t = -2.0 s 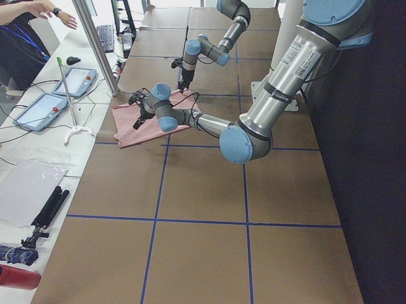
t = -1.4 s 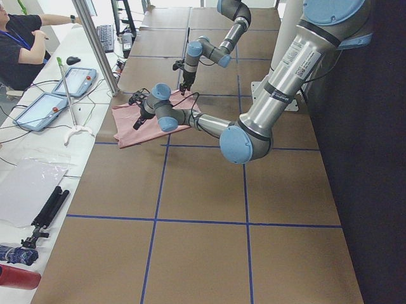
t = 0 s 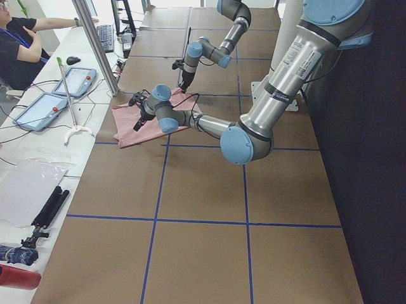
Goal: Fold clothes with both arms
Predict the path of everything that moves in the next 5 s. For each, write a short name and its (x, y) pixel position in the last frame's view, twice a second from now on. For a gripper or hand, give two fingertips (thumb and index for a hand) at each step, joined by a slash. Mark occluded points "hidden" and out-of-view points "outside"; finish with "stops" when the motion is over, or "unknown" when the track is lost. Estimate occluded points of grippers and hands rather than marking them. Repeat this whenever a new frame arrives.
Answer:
pink folded shirt: (154, 118) (154, 117) (169, 110) (183, 103) (186, 102) (189, 101) stops
human hand on the left: (29, 31)/(24, 26) (30, 32)/(25, 28) (31, 31)/(26, 26) (32, 29)/(27, 24) (31, 29)/(26, 25) (31, 30)/(26, 25) (31, 30)/(26, 25) (32, 29)/(27, 25) (32, 29)/(27, 24) (36, 29)/(32, 23) (42, 27)/(40, 22)
robot's left gripper: (136, 130)/(146, 120) (136, 130)/(146, 120) (137, 129)/(146, 119) (138, 129)/(148, 119) (147, 124)/(155, 112) (186, 123)/(190, 109) (217, 120)/(219, 106) (228, 115)/(228, 106) (231, 116)/(230, 109) (232, 119)/(232, 111) (233, 118)/(233, 112)
robot's right gripper: (184, 94)/(184, 94) (184, 92)/(184, 92) (191, 85)/(191, 84) (213, 81)/(213, 81) (224, 82)/(224, 82) stops

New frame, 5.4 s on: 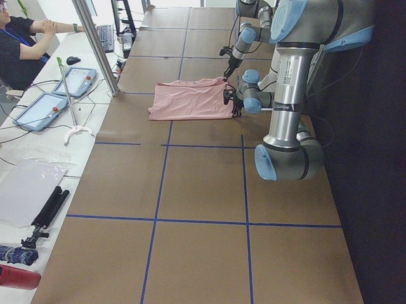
pink folded shirt: (192, 100) (192, 100) (192, 100) (194, 100) (201, 98) (209, 96) (215, 95) (209, 99) (204, 101) (200, 102) (197, 101)
human hand on the left: (46, 27)/(46, 21) (42, 26)/(40, 21) (39, 26)/(36, 21) (39, 26)/(35, 21) (34, 24)/(31, 19) (30, 23)/(26, 18) (27, 22)/(22, 17) (28, 23)/(25, 20) stops
robot's left gripper: (233, 117)/(233, 113) (234, 118)/(233, 114) (234, 119)/(233, 115) (234, 117)/(234, 117) (235, 111)/(235, 110) (245, 86)/(245, 86) (245, 80)/(245, 80) (226, 87)/(226, 87) (205, 97)/(205, 97) (182, 112)/(182, 111) (170, 118)/(175, 109)
robot's right gripper: (225, 82)/(225, 82) (225, 82)/(225, 82) (225, 82)/(225, 82) (225, 82)/(225, 82) (224, 81)/(225, 81) (230, 67)/(230, 67) (235, 59)/(235, 59) (218, 67)/(218, 67) (200, 73)/(200, 73) (178, 83)/(178, 83) (162, 82)/(168, 77)

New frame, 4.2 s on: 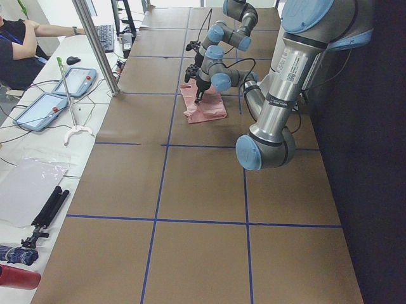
pink folded shirt: (202, 102) (199, 102) (195, 101) (192, 101) stops
robot's left gripper: (196, 103)/(196, 102) (172, 118)/(174, 113) (171, 116)/(177, 105) (171, 113)/(177, 102) (165, 118)/(174, 108) (143, 133)/(158, 124) (128, 173)/(148, 164) (145, 229)/(162, 209) (166, 247)/(178, 224) (164, 234)/(174, 211) (161, 228)/(172, 205)
robot's right gripper: (191, 78)/(191, 78) (168, 83)/(170, 81) (161, 81)/(168, 75) (163, 79)/(170, 72) (169, 60)/(173, 52) (176, 31)/(176, 23) (186, 7)/(184, 0) (205, 6)/outside (213, 8)/(213, 3) (209, 5)/outside (209, 5)/outside

